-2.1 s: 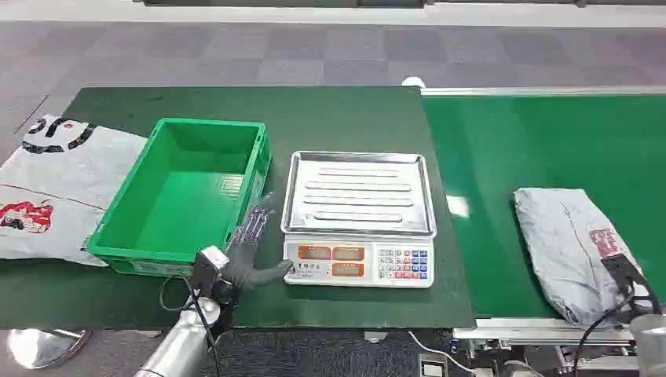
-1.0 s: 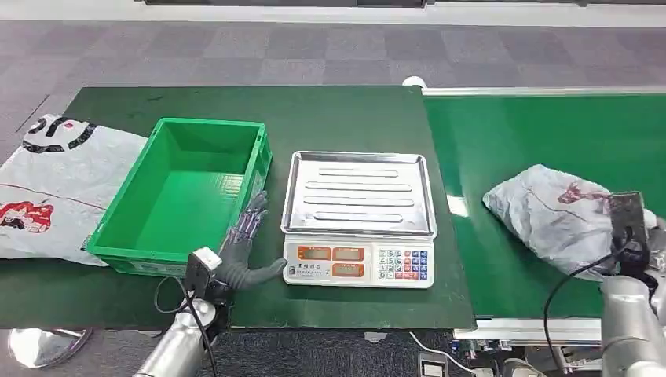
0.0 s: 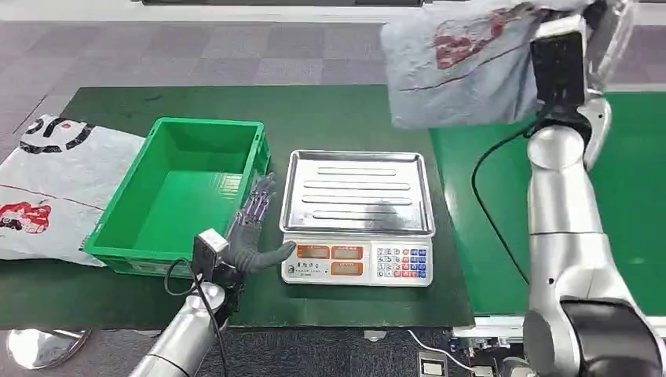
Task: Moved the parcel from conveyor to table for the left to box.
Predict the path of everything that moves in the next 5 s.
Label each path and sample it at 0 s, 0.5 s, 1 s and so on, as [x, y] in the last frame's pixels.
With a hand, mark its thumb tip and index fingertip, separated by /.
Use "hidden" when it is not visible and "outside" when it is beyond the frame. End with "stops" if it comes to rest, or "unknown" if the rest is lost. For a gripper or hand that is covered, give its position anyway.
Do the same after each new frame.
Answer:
grey plastic parcel with dark red print: [477, 64] [386, 118] [315, 166] [322, 180] [326, 181] [329, 181] [329, 181] [329, 181] [328, 181] [324, 180] [317, 176]
left robot hand: [295, 245]/[274, 174] [299, 253]/[280, 183] [303, 260]/[285, 189] [301, 259]/[283, 188] [299, 258]/[280, 186] [294, 261]/[274, 190] [287, 259]/[267, 188] [284, 238]/[263, 167] [309, 225]/[293, 155] [357, 248]/[363, 186] [353, 245]/[363, 191]
right robot hand: [552, 26]/[583, 5] [438, 83]/[458, 60] [352, 137]/[364, 113] [371, 167]/[385, 144] [378, 155]/[395, 109] [395, 136]/[421, 77] [450, 150]/[505, 105] [486, 207]/[553, 181] [481, 224]/[547, 206] [470, 228]/[534, 210] [462, 225]/[523, 207]

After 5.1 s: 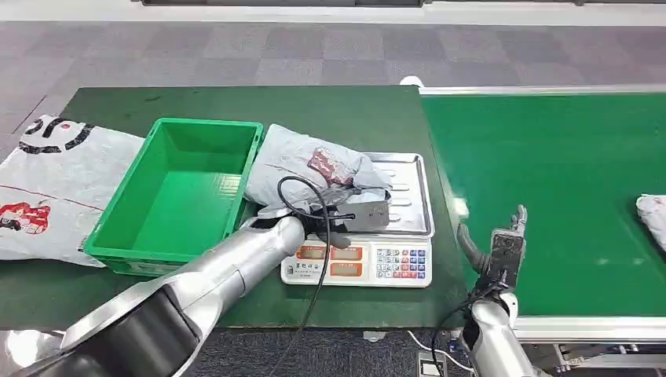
grey plastic parcel with dark red print: [315, 175] [309, 162] [303, 148] [277, 136] [171, 129] [142, 165] [185, 195] [191, 194] [196, 190] stops
grey plastic parcel with bright red print: [653, 220] [651, 225] [648, 230] [645, 235] [642, 241] [637, 248] [632, 254] [627, 258] [623, 260] [619, 262] [612, 262]
left robot hand: [350, 244]/[359, 191] [327, 203]/[329, 155] [304, 163]/[300, 120] [262, 127]/[249, 90] [148, 109]/[114, 79] [134, 134]/[100, 117] [197, 183]/[173, 159] [206, 181]/[181, 143] [219, 191]/[193, 147] [232, 203]/[209, 154] [236, 206]/[224, 143]
right robot hand: [461, 224]/[521, 206] [462, 228]/[522, 211] [464, 233]/[522, 215] [467, 239]/[524, 221] [473, 250]/[534, 233] [476, 260]/[537, 242] [472, 259]/[533, 238] [470, 262]/[530, 238] [494, 252]/[564, 227] [526, 237]/[607, 212] [561, 213]/[654, 191]

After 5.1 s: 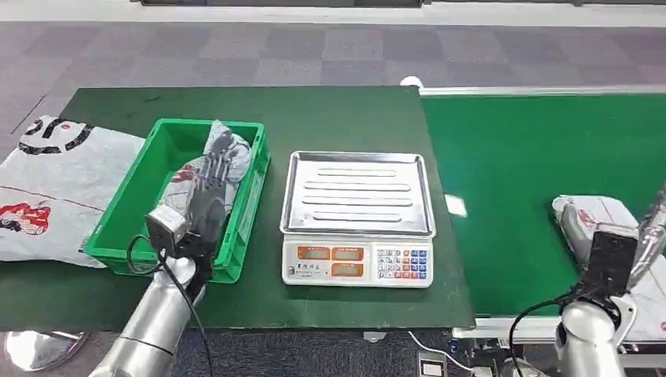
grey plastic parcel with bright red print: [611, 262] [604, 263] [598, 263] [593, 263] [578, 260] [563, 252] [575, 225] [655, 191] [399, 130] [367, 158] [336, 186]
left robot hand: [237, 206]/[227, 141] [254, 237]/[239, 165] [263, 250]/[248, 176] [266, 247]/[249, 173] [267, 243]/[248, 169] [268, 240]/[249, 167] [268, 237]/[250, 165] [272, 231]/[251, 160] [273, 225]/[251, 155] [280, 228]/[260, 156] [287, 231]/[268, 156]
right robot hand: [568, 208]/[664, 187] [604, 237]/[664, 223] [621, 268]/[662, 259] [615, 287]/[654, 279] [599, 286]/[637, 278] [587, 277]/[620, 268] [596, 260]/[626, 251] [664, 224]/[664, 208] [450, 175]/[473, 145] [413, 196]/[430, 167] [377, 218]/[387, 190]

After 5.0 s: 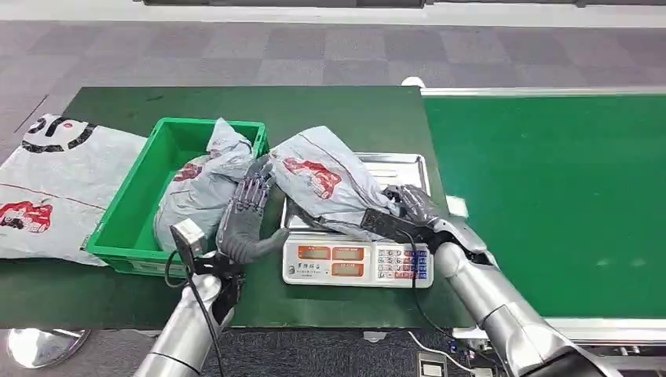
grey plastic parcel with bright red print: [336, 186] [340, 187] [344, 188] [347, 188] [347, 188] [347, 188] [347, 188] [342, 186] [325, 178] [321, 180] [327, 177]
grey plastic parcel with faded red print: hidden hidden hidden hidden [661, 203] [659, 206] [656, 212] [653, 218] [648, 223] [645, 227] [642, 232]
left robot hand: [287, 231]/[268, 156] [295, 232]/[277, 158] [303, 234]/[285, 160] [302, 227]/[282, 155] [365, 228]/[359, 146] [390, 233]/[381, 165] [390, 245]/[383, 182] [382, 251]/[378, 195] [358, 235]/[351, 201] [350, 232]/[344, 204] [347, 221]/[342, 194]
right robot hand: [377, 218]/[387, 190] [442, 226]/[493, 190] [508, 234]/[598, 190] [553, 228]/[662, 192] [493, 225]/[572, 200] [471, 226]/[539, 205] [465, 226]/[533, 204] [456, 223]/[523, 199] [439, 211]/[503, 184] stops

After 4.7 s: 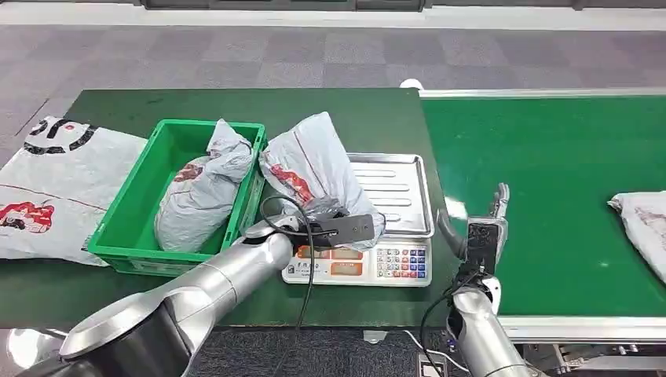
grey plastic parcel with bright red print: [318, 181] [333, 175] [300, 153] [266, 132] [236, 117] [221, 128] [205, 140] [193, 147] [196, 140] [204, 135] [211, 141]
grey plastic parcel with faded red print: [644, 229] [641, 233] [637, 237] [634, 241] [630, 245] [624, 247] [619, 249] [614, 251] [609, 253] [604, 254] [598, 256]
left robot hand: [346, 231]/[339, 204] [349, 213]/[343, 187] [311, 189]/[300, 161] [274, 165]/[256, 134] [242, 148]/[219, 116] [231, 161]/[208, 132] [220, 174]/[196, 148] [209, 181]/[183, 155] [197, 166]/[161, 120] [189, 162]/[148, 100] [120, 133]/[60, 120]
right robot hand: [440, 210]/[504, 184] [439, 211]/[503, 184] [445, 223]/[507, 195] [450, 234]/[512, 206] [455, 243]/[515, 214] [454, 243]/[514, 214] [453, 244]/[513, 213] [453, 245]/[512, 212] [452, 245]/[512, 212] [454, 244]/[515, 214] [462, 241]/[525, 216]

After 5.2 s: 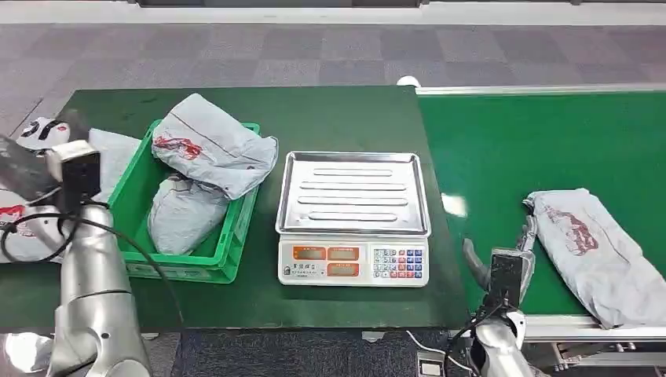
grey plastic parcel with faded red print: [595, 256] [590, 257] [582, 257] [575, 257] [567, 257] [560, 259] [553, 259] [543, 258] [531, 256] stops
left robot hand: [75, 112]/[2, 135] [2, 185]/[0, 190] [1, 187]/[0, 188] [173, 169]/[119, 93] [270, 228]/[250, 144] [277, 243]/[265, 166] [277, 243]/[265, 167] stops
right robot hand: [466, 240]/[531, 217] [461, 244]/[522, 219] [459, 245]/[520, 220] [461, 241]/[522, 211] [489, 215]/[565, 181] [538, 237]/[603, 209] [545, 260]/[602, 238] [539, 280]/[585, 259] [535, 286]/[565, 266] [541, 280]/[562, 262] [541, 279]/[561, 261]

